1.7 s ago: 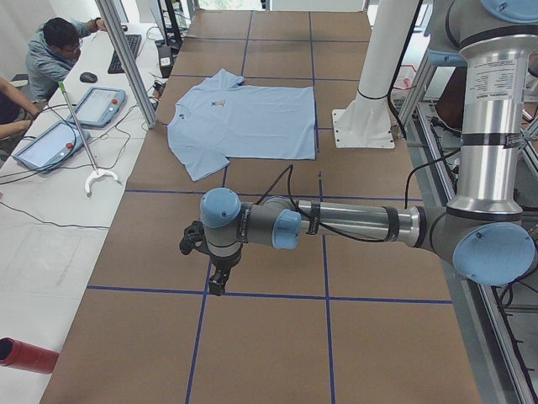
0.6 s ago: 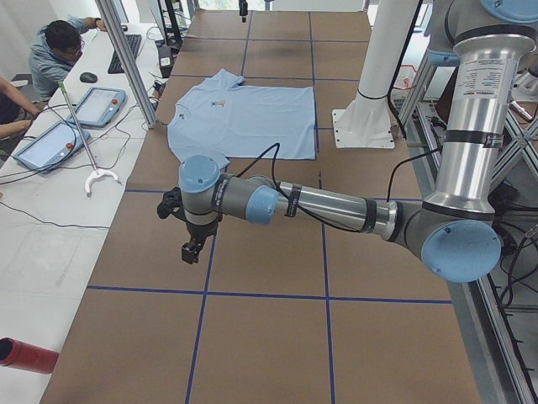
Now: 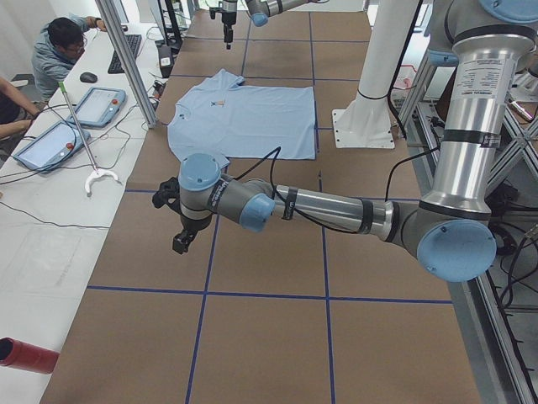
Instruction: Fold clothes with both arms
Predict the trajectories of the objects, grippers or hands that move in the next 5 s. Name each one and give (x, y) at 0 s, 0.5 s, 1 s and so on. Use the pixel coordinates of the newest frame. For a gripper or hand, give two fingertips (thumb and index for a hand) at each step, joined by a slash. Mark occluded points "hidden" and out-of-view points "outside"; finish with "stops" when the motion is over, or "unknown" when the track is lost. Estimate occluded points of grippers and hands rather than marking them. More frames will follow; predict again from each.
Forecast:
hand on the left: outside (76, 56)/(80, 56) (81, 63)/(84, 67) (87, 70)/(90, 78) (87, 72)/(93, 79) stops
hand on the right: (103, 27)/(110, 25) (104, 28)/(111, 25) (105, 28)/(118, 26) (108, 28)/(125, 27) stops
robot's left gripper: (185, 249)/(204, 226) (183, 251)/(201, 227) (183, 251)/(201, 227) (183, 251)/(201, 227) (183, 251)/(201, 227) (183, 251)/(201, 227) (183, 251)/(201, 228) (183, 250)/(200, 226) (182, 248)/(200, 225) (176, 240)/(193, 217) (174, 202)/(185, 181)
robot's right gripper: (230, 49)/(227, 43) (227, 67)/(224, 61) (224, 70)/(222, 64) (224, 74)/(223, 67) (225, 74)/(224, 71) (221, 71)/(221, 71) (221, 76)/(221, 76) (213, 94)/(213, 94) (209, 97)/(209, 97) (208, 100)/(207, 95) (211, 96)/(212, 85)

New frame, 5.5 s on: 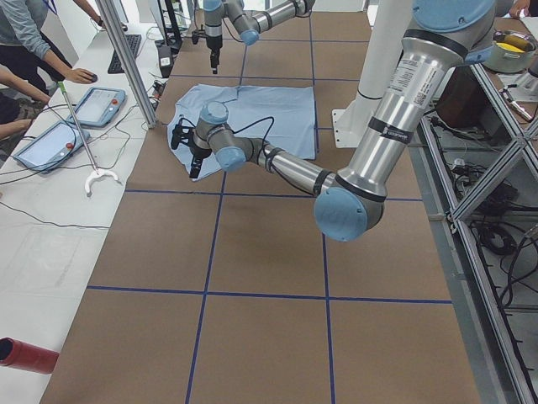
robot's left gripper: (192, 177)/(196, 158) (197, 182)/(198, 164) (196, 183)/(198, 166) (194, 185)/(195, 170) (192, 183)/(193, 174) (193, 179)/(194, 175) (194, 164)/(194, 164) (199, 131)/(199, 131) (210, 123)/(210, 123) (210, 124)/(209, 118) (221, 126)/(221, 111)
robot's right gripper: (216, 75)/(218, 66) (219, 66)/(221, 59) (219, 67)/(221, 60) (219, 68)/(221, 60) (220, 69)/(221, 61) (219, 69)/(221, 61) (220, 70)/(221, 62) (220, 70)/(222, 62) (220, 71)/(222, 63) (220, 71)/(222, 63) (228, 71)/(229, 63)

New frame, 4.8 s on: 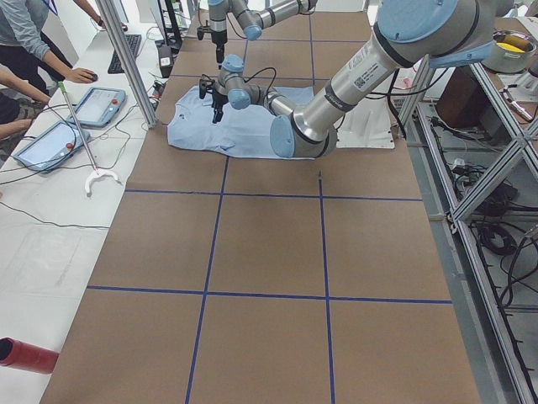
robot's left gripper: (214, 123)/(214, 110) (232, 131)/(233, 115) (250, 135)/(252, 117) (254, 135)/(256, 116) (255, 135)/(257, 116) (255, 135)/(257, 117) (255, 135)/(257, 117) (255, 135)/(257, 117) (279, 139)/(278, 121) (309, 156)/(305, 140) (314, 163)/(310, 148)
robot's right gripper: (222, 71)/(224, 63) (244, 72)/(245, 65) (281, 75)/(281, 67) (302, 83)/(302, 76) (304, 92)/(304, 83) (307, 93)/(307, 84) (310, 93)/(310, 87) (311, 90)/(311, 90) (311, 86)/(311, 86) stops

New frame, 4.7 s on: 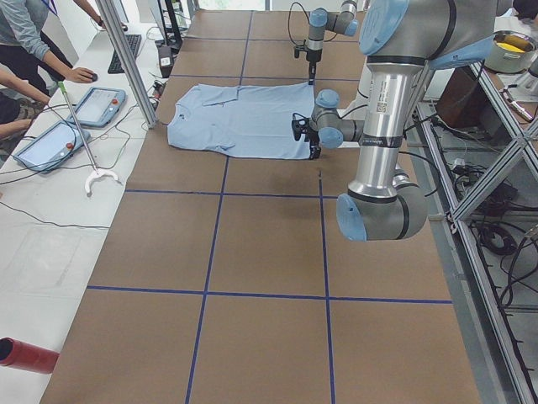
light blue t-shirt: (243, 121) (243, 121) (244, 120) (244, 120) (244, 120) (244, 120) (244, 120) (248, 120) (257, 120) (265, 120) (274, 119)
robot's left gripper: (311, 159)/(307, 143) (315, 164)/(311, 149) (317, 164)/(313, 150) (316, 161)/(313, 150) (316, 161)/(313, 151) (316, 162)/(313, 152) (315, 160)/(314, 155) (312, 156)/(312, 155) (314, 144)/(314, 144) (328, 137)/(328, 137) (348, 138)/(348, 137)
robot's right gripper: (311, 85)/(311, 85) (310, 85)/(310, 85) (309, 82)/(309, 82) (309, 82)/(309, 82) (309, 82)/(309, 82) (309, 82)/(309, 82) (309, 82)/(309, 82) (309, 82)/(309, 82) (311, 79)/(311, 79) (322, 73)/(322, 73) (335, 66)/(335, 66)

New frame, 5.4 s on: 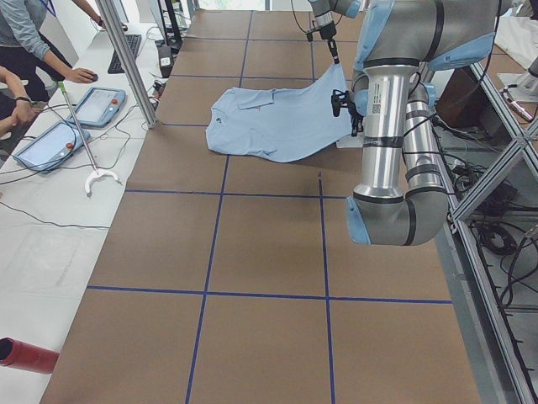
light blue t-shirt: (281, 119) (270, 121) (260, 122) (255, 122) (249, 123) stops
robot's left gripper: (353, 136)/(353, 135) (338, 128)/(338, 127) (299, 126)/(299, 126) (253, 132)/(253, 132) (223, 140)/(223, 140) (215, 151)/(215, 150) (213, 149)/(213, 149) (213, 148)/(213, 148) (213, 148)/(213, 148) (213, 149)/(213, 148) (212, 153)/(213, 141)
robot's right gripper: (337, 64)/(337, 64) (318, 63)/(318, 63) (289, 65)/(289, 65) (259, 69)/(259, 69) (238, 73)/(238, 73) (235, 77)/(235, 76) (233, 77)/(233, 77) (228, 79)/(228, 78) (226, 80)/(226, 79) (226, 81)/(227, 81) (225, 82)/(230, 77)

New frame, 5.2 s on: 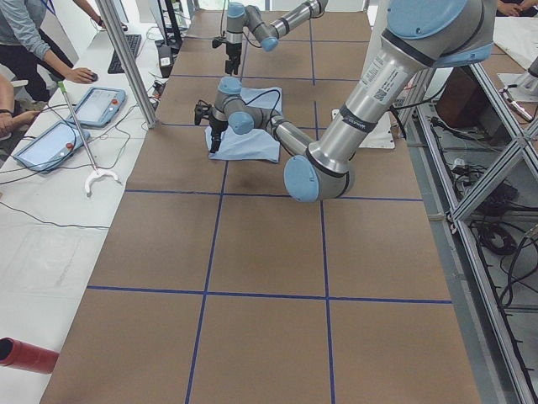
light blue t-shirt: (245, 125) (245, 125) (245, 125) (248, 124) (252, 123) (266, 118) (291, 110) (297, 109) stops
hand on the left: (87, 72)/(94, 78) (80, 42)/(86, 48) (73, 12)/(77, 18) outside outside outside outside outside outside outside outside
hand on the right: (113, 29)/(127, 27) (97, 18)/(106, 19) (81, 7)/(85, 12) outside outside outside outside outside outside outside outside
robot's left gripper: (213, 152)/(213, 137) (213, 149)/(214, 133) (213, 147)/(214, 131) (213, 146)/(214, 130) (213, 146)/(214, 130) (214, 148)/(215, 132) (217, 148)/(217, 131) (231, 143)/(230, 127) (272, 144)/(266, 128) (295, 148)/(286, 134) (295, 151)/(288, 140)
robot's right gripper: (231, 82)/(237, 76) (261, 87)/(265, 81) (273, 91)/(276, 84) (276, 94)/(278, 90) (281, 92)/(281, 91) (309, 90)/(309, 89) (340, 91)/(340, 91) (345, 92)/(344, 89) (318, 83)/(318, 77) (304, 77)/(305, 73) (303, 77)/(304, 73)

